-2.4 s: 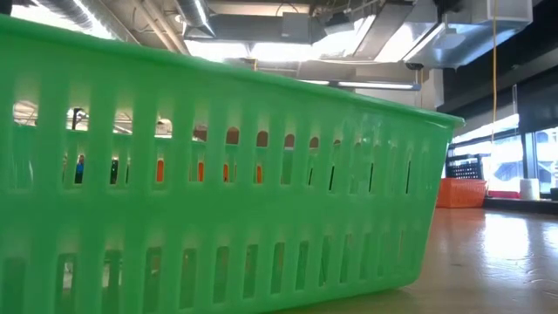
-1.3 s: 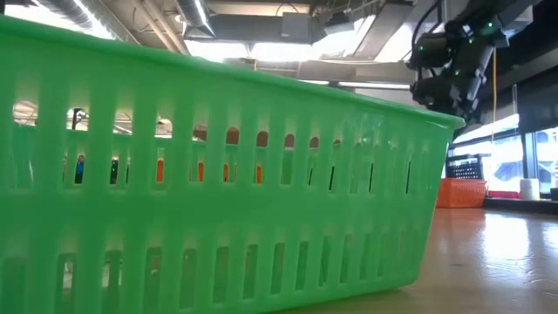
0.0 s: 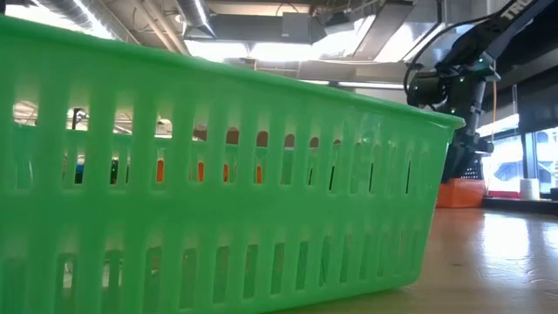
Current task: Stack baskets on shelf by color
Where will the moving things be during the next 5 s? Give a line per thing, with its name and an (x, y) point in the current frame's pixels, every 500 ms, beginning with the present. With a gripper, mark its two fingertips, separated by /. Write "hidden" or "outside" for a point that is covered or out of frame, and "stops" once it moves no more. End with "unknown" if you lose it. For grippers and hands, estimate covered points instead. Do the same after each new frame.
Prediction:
orange plastic basket: (459, 193) (459, 194) (462, 183) (452, 113) (403, 76) (353, 59) (355, 85) (354, 89) stops
robot's right gripper: (443, 184)/(451, 185) (446, 197)/(450, 197) (455, 180)/(455, 180) (452, 113)/(452, 113) (416, 59)/(416, 59) (369, 60)/(369, 60) (370, 87)/(370, 87) (370, 89)/(370, 89) (373, 89)/(372, 91) (354, 60)/(354, 63) (345, 71)/(345, 71)

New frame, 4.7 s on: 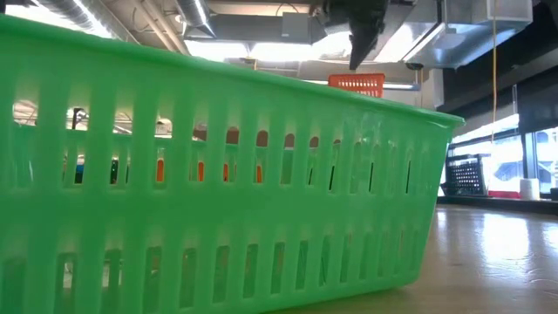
robot's right gripper: (352, 67)/(352, 69) (345, 72)/(345, 72) (349, 72)/(349, 72) outside outside outside outside outside outside outside outside

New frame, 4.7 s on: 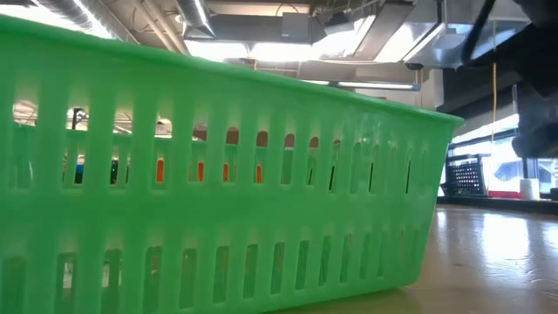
green plastic basket: hidden (551, 42) (423, 6) (350, 20) (318, 46) (304, 13) (309, 25) (297, 65) (291, 87) (290, 91) (290, 85)
robot's right gripper: outside outside (410, 21)/(410, 21) (344, 19)/(344, 19) (311, 39)/(311, 39) (320, 24)/(320, 24) (330, 37)/(330, 37) (313, 73)/(313, 73) (313, 97)/(313, 97) (310, 96)/(315, 98) (310, 86)/(316, 89)

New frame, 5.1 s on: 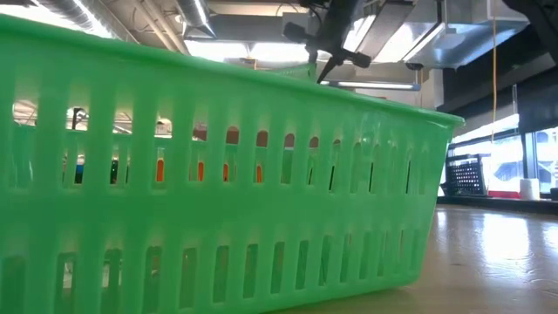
robot's left gripper: outside outside outside outside outside outside (192, 7)/(191, 5) (189, 5)/outside (206, 55)/(204, 50) (138, 65)/(134, 57) outside
robot's right gripper: (308, 86)/(314, 89) (307, 87)/(313, 89) (290, 50)/(295, 54) (271, 40)/(271, 41) (276, 61)/(276, 61) (275, 74)/(275, 74) (270, 32)/(270, 32) (327, 27)/(327, 27) outside (397, 4)/(397, 4) (391, 16)/(391, 16)

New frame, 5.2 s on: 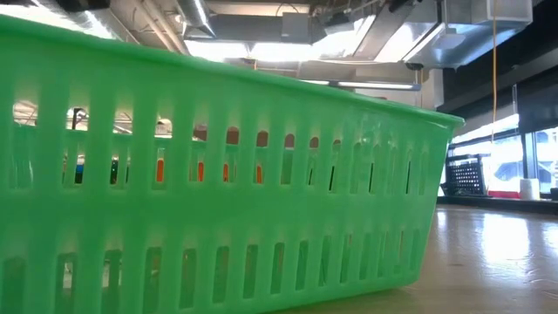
black plastic basket: hidden hidden hidden hidden hidden hidden hidden hidden (78, 17) hidden (218, 9)
robot's left gripper: outside outside outside outside outside outside outside outside outside outside (202, 17)/(202, 17)
robot's right gripper: (390, 10)/(390, 10) (383, 5)/(383, 5) (384, 4)/(384, 4) (384, 4)/(384, 4) (384, 4)/(384, 4) (384, 2)/(384, 2) (384, 2)/(384, 2) (384, 2)/(384, 2) (382, 1)/(382, 1) outside (369, 1)/(369, 1)

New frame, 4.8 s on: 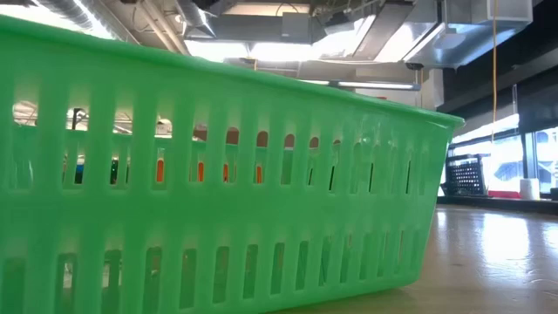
black plastic basket: (213, 1) (223, 29) (227, 62) (227, 74) hidden hidden hidden hidden hidden hidden hidden
robot's left gripper: outside (210, 48)/(210, 48) (211, 70)/(211, 70) (210, 81)/(210, 81) (209, 85)/(209, 85) (206, 88)/(211, 86) (199, 76)/(204, 74) (198, 35)/(201, 32) (190, 6)/(192, 0) (188, 1)/outside (183, 5)/outside
robot's right gripper: outside (369, 1)/(369, 1) (369, 0)/(369, 0) (369, 1)/(369, 1) (369, 1)/(369, 1) (369, 1)/(369, 1) outside (390, 2)/(390, 2) (370, 41)/(367, 47) (293, 72)/(282, 80) (250, 136)/(242, 139)

